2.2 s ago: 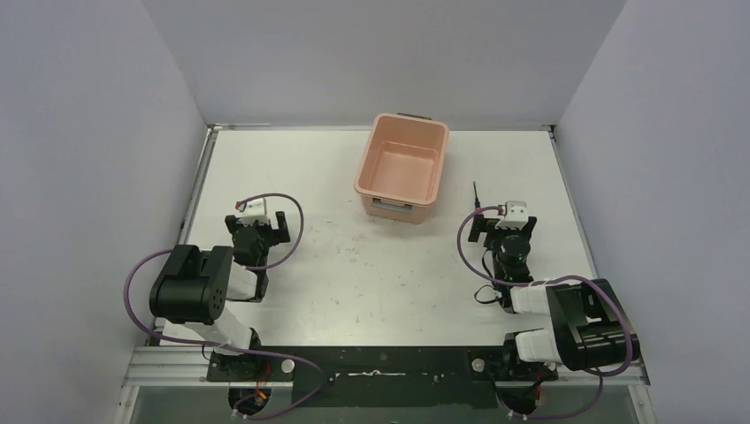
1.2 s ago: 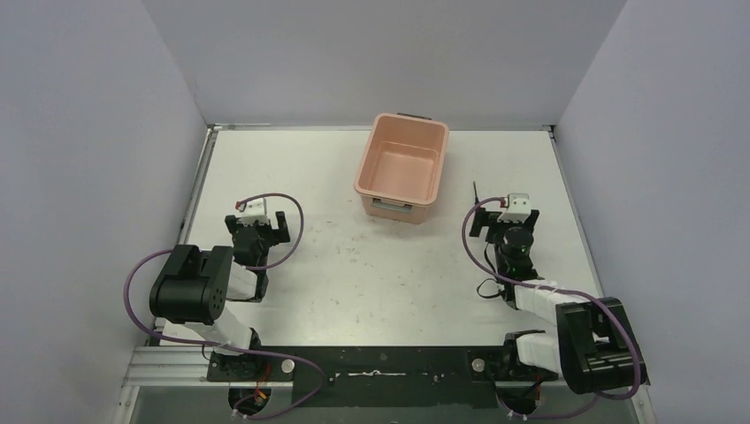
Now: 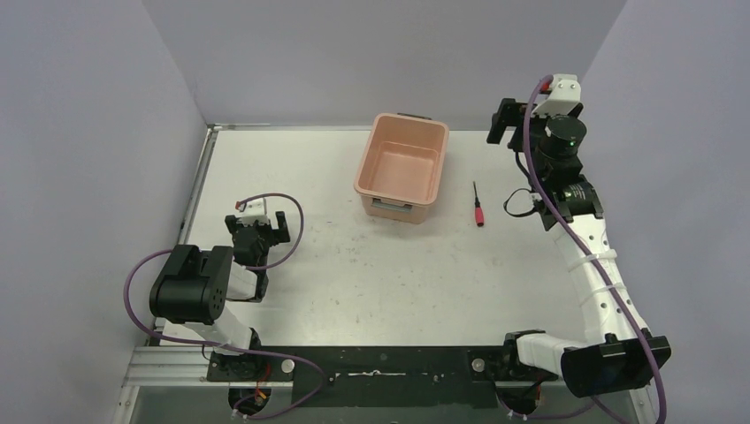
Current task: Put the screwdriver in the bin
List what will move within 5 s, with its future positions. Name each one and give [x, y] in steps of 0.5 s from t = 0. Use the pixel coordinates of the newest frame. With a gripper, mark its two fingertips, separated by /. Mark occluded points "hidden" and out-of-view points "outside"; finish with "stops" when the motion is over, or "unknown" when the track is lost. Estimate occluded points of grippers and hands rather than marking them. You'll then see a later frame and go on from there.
red-handled screwdriver: [477, 204] [477, 204] [477, 204] [477, 204] [477, 204] [479, 204] [482, 204] [488, 186] [498, 159] [492, 143] [487, 127]
right gripper: [492, 142]/[561, 144] [490, 133]/[554, 136] [488, 125]/[545, 129] [485, 164]/[528, 170] [478, 196]/[512, 201] [476, 209]/[498, 211] [478, 211]/[488, 211] [484, 192]/[494, 193] [493, 164]/[504, 165] [487, 147]/[499, 149] [481, 130]/[494, 132]

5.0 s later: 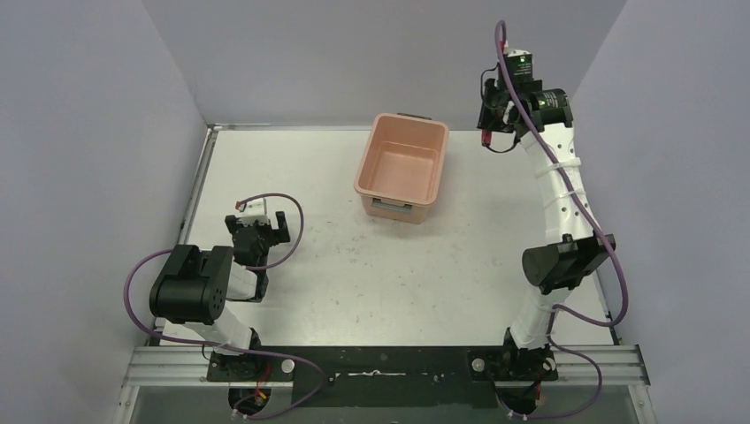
red-handled screwdriver: [486, 125] [448, 135] [422, 146] [408, 163] [409, 179] hidden hidden hidden [410, 184] stops
right gripper: [480, 129]/[493, 131] [442, 139]/[454, 142] [416, 152]/[429, 154] [402, 170]/[413, 173] [403, 191]/[414, 193] [400, 193]/[416, 196] [393, 192]/[420, 195] [388, 184]/[424, 186] [388, 164]/[430, 167] [393, 135]/[443, 139] [427, 128]/[480, 132]

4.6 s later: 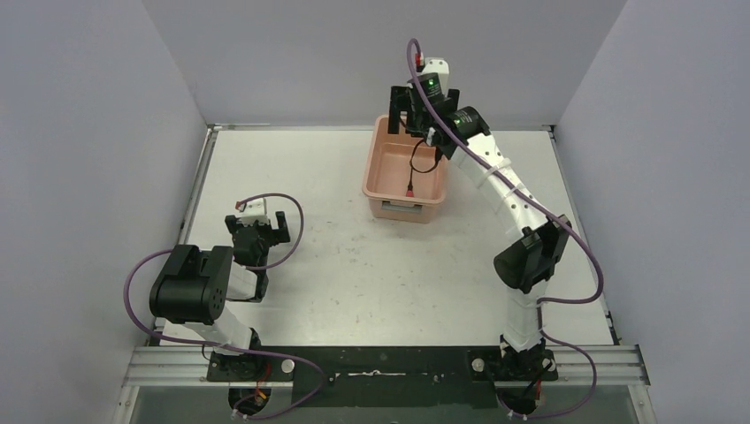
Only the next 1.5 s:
right gripper: [394, 132]/[444, 136] [436, 127]/[489, 131] [478, 122]/[534, 126] [503, 124]/[560, 128]

